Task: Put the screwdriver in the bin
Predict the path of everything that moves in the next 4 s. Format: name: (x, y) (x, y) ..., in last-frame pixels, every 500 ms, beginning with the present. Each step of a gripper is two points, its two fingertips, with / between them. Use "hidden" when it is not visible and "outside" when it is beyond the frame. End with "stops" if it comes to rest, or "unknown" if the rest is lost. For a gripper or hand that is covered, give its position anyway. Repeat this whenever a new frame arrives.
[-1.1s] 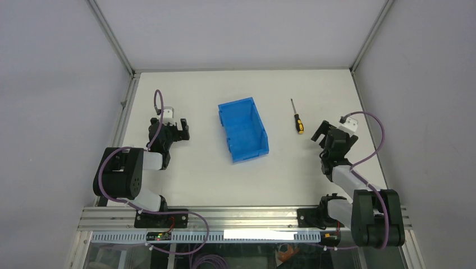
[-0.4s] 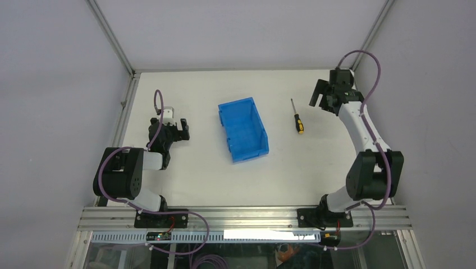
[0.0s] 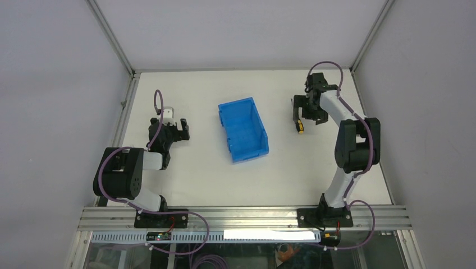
screwdriver with black and yellow handle: (297, 117) (298, 116) (302, 113) (270, 121) (249, 132) (244, 136) stops
robot's right gripper: (296, 122)/(315, 123) (297, 124)/(302, 124) (301, 120)/(303, 120) (271, 122)/(274, 122) (247, 137)/(250, 136) (245, 141)/(248, 140) (239, 139)/(252, 135) (258, 114)/(281, 109) (321, 112)/(345, 118)

